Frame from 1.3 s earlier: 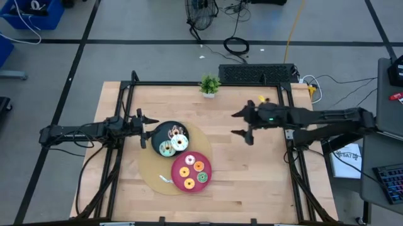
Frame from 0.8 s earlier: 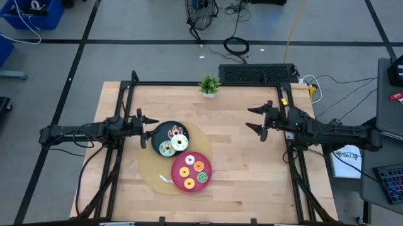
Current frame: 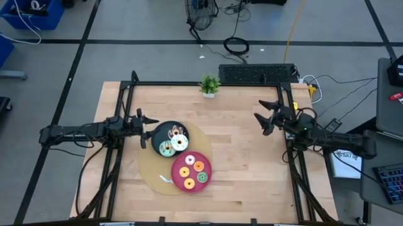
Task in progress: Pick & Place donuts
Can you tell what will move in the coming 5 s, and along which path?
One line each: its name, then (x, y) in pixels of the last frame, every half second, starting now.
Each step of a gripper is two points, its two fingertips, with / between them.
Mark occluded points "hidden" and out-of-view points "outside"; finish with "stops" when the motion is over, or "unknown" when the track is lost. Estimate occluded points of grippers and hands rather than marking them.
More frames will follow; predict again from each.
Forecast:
robot's right gripper: (253, 113)/(258, 103) (254, 121)/(258, 110) (253, 128)/(254, 116) stops

